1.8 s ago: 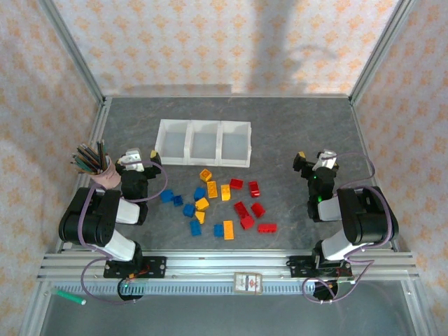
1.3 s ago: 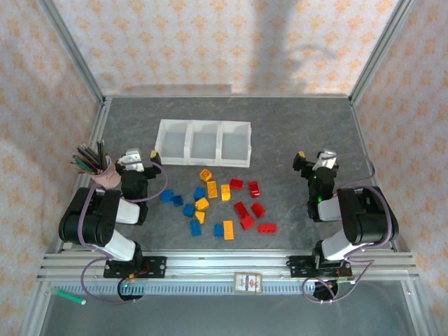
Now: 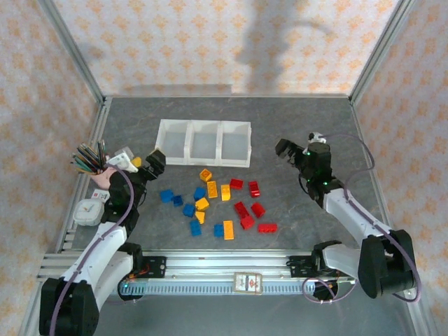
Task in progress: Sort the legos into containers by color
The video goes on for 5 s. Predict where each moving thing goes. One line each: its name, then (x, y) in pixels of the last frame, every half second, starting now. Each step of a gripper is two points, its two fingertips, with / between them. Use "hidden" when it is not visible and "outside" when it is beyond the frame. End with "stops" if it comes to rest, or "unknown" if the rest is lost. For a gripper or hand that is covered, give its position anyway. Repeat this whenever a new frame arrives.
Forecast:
yellow square brick: (205, 175) (205, 175) hidden hidden hidden hidden hidden hidden (178, 144) (176, 140) (174, 137)
left gripper: (135, 161)/(158, 150) (170, 173)/(190, 174) (193, 174)/(208, 179) (198, 174)/(210, 178) (199, 174)/(210, 178) (199, 172)/(209, 176) (174, 155)/(184, 160) (170, 143)/(180, 146) (169, 139)/(183, 141) (178, 153)/(193, 157) (188, 166)/(203, 170)
right gripper: (278, 150)/(283, 141) (245, 174)/(247, 166) (234, 183)/(235, 175) (232, 183)/(234, 175) (232, 183)/(234, 174) (232, 181)/(233, 172) (217, 173)/(218, 165) (213, 166)/(215, 158) (211, 162)/(213, 155) (218, 171)/(220, 163) (224, 178)/(226, 170)

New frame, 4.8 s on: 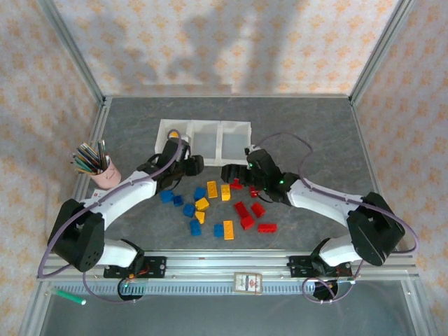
long yellow brick: (212, 189) (212, 189) (212, 189) (212, 190) (211, 186) (186, 157) (179, 141) (178, 145) hidden (177, 150) (177, 150)
left gripper: (184, 162)/(199, 166) (194, 172)/(208, 175) (204, 181)/(217, 184) (206, 185)/(217, 187) (206, 181)/(217, 184) (181, 153)/(192, 155) (174, 135)/(185, 138) (172, 129)/(185, 132) (186, 143)/(200, 147) (208, 173)/(222, 178) (218, 189)/(230, 194)
right gripper: (223, 176)/(224, 168) (227, 181)/(228, 172) (232, 185)/(233, 177) (232, 186)/(234, 178) (231, 184)/(233, 176) (220, 171)/(221, 163) (215, 163)/(217, 155) (215, 158)/(217, 150) (227, 163)/(229, 156) (239, 180)/(241, 172) (242, 188)/(245, 180)

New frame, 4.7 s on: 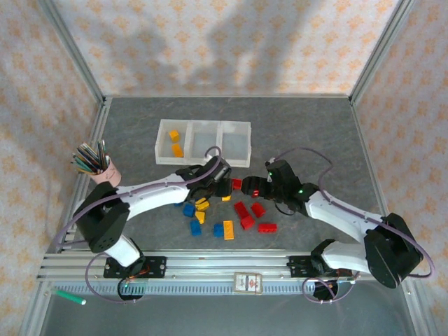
yellow stepped brick: (225, 192) hidden hidden hidden hidden hidden (179, 145) stops
left gripper: (216, 187)/(230, 192) (219, 190)/(231, 195) (214, 185)/(224, 189) (202, 175)/(212, 178) (191, 163)/(201, 167) (180, 150)/(192, 153) (169, 136)/(183, 139) (188, 167)/(202, 171) (200, 188)/(214, 192) (202, 193)/(216, 197) (203, 198)/(218, 202)
right gripper: (242, 188)/(244, 180) (243, 188)/(245, 179) (240, 185)/(242, 177) (234, 181)/(236, 173) (229, 177)/(230, 168) (223, 172)/(225, 164) (218, 167)/(219, 159) (227, 184)/(228, 176) (234, 193)/(235, 185) (237, 192)/(238, 184) (240, 190)/(242, 183)

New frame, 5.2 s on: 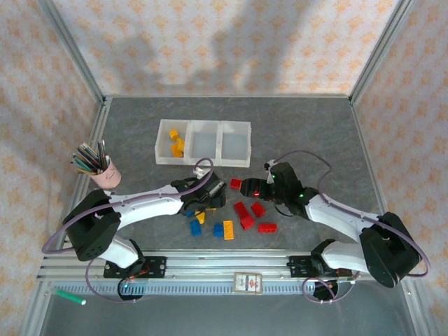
yellow sloped brick: (209, 205) hidden hidden hidden hidden hidden hidden (180, 135) stops
left gripper: (204, 200)/(219, 204) (206, 201)/(219, 206) (208, 202)/(218, 208) (204, 193)/(214, 198) (180, 145)/(190, 149) (175, 127)/(186, 129) (173, 132)/(188, 136) (190, 171)/(204, 176) (194, 197)/(209, 203) (194, 211)/(208, 217) (195, 212)/(207, 218)
right gripper: (241, 190)/(243, 182) (241, 189)/(243, 182) (241, 189)/(243, 181) (239, 184)/(240, 176) (225, 170)/(227, 163) (224, 165)/(226, 158) (223, 166)/(225, 158) (227, 186)/(228, 178) (230, 199)/(230, 190) (231, 204)/(232, 196) (230, 204)/(231, 195)

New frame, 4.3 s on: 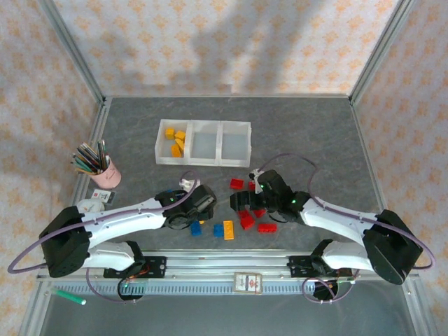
small yellow brick: (199, 217) (200, 218) (200, 219) (201, 219) hidden hidden (174, 148) stops
left gripper: (194, 210)/(209, 216) (195, 212)/(208, 218) (196, 214)/(207, 219) (196, 210)/(205, 215) (184, 173)/(193, 177) (169, 140)/(180, 144) (178, 151)/(192, 156) (203, 185)/(217, 192) (222, 215)/(234, 224) (226, 225)/(238, 236) (223, 223)/(236, 234)
right gripper: (231, 204)/(232, 196) (230, 204)/(231, 195) (230, 203)/(231, 195) (228, 200)/(229, 192) (220, 183)/(221, 175) (216, 170)/(218, 162) (224, 172)/(227, 163) (238, 185)/(240, 176) (248, 193)/(250, 185) (251, 195)/(253, 187) (251, 195)/(253, 188)

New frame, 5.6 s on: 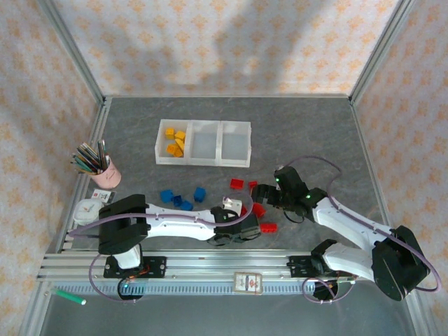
left gripper: (228, 226)/(241, 236) (229, 228)/(238, 235) (226, 221)/(235, 227) (210, 185)/(219, 191) (175, 142)/(186, 146) (173, 133)/(188, 136) (200, 152)/(215, 157) (223, 177)/(237, 181) (232, 183)/(246, 188) (232, 184)/(243, 189) (231, 182)/(241, 187)
right gripper: (252, 196)/(254, 188) (251, 196)/(253, 188) (248, 192)/(250, 184) (236, 178)/(238, 170) (223, 163)/(225, 155) (223, 161)/(225, 153) (235, 167)/(238, 158) (253, 180)/(256, 172) (258, 183)/(261, 175) (257, 184)/(260, 176) (253, 180)/(257, 171)

